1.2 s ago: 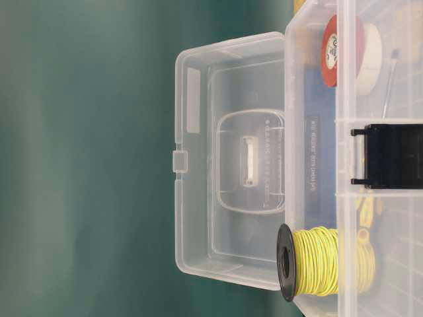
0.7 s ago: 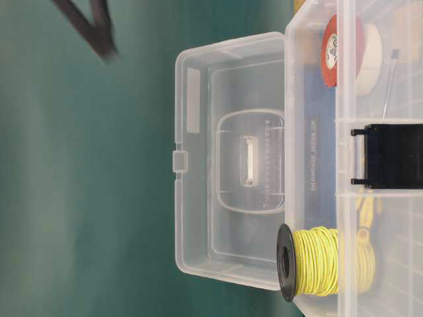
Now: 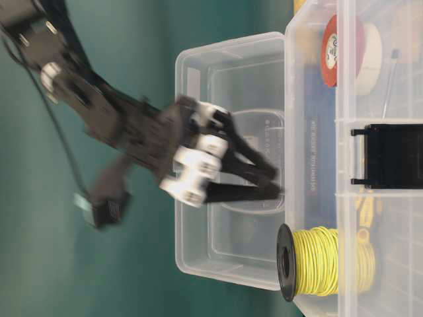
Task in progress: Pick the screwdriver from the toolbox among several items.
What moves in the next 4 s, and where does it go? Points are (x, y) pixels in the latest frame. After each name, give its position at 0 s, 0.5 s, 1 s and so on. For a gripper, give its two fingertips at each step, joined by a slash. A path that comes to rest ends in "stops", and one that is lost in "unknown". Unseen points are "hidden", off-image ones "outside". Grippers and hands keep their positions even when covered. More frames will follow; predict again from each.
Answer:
yellow and black screwdriver: (375, 162) (375, 162) (379, 160) (216, 147) hidden hidden hidden hidden hidden
black robot gripper: (280, 193)/(276, 173) (370, 209)/(366, 193) (375, 198)/(371, 190) (208, 191)/(212, 183) outside outside outside (214, 123)/(233, 115) outside

